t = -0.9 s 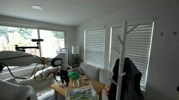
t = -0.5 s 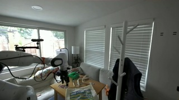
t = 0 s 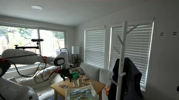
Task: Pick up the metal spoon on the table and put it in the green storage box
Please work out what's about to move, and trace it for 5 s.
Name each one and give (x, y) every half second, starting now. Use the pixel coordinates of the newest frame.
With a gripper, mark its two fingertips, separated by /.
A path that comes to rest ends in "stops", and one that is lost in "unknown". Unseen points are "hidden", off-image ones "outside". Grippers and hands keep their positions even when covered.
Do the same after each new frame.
metal spoon: (74, 84) (74, 84) (74, 84) (74, 84) (74, 84) (74, 84) (73, 82) (73, 77) (74, 76) stops
gripper: (71, 82)/(65, 81) (74, 79)/(68, 80) (74, 83)/(67, 83) (76, 81)/(70, 82) (75, 82)/(71, 83) (75, 83)/(72, 83) (74, 82)/(73, 82) (73, 77)/(73, 77) (74, 72)/(74, 73) (74, 69)/(74, 69) (76, 69)/(75, 69)

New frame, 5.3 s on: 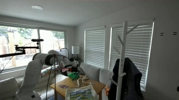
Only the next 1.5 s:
gripper: (75, 70)/(75, 70) (75, 71)/(75, 71) (77, 72)/(75, 71) (76, 67)/(72, 66)

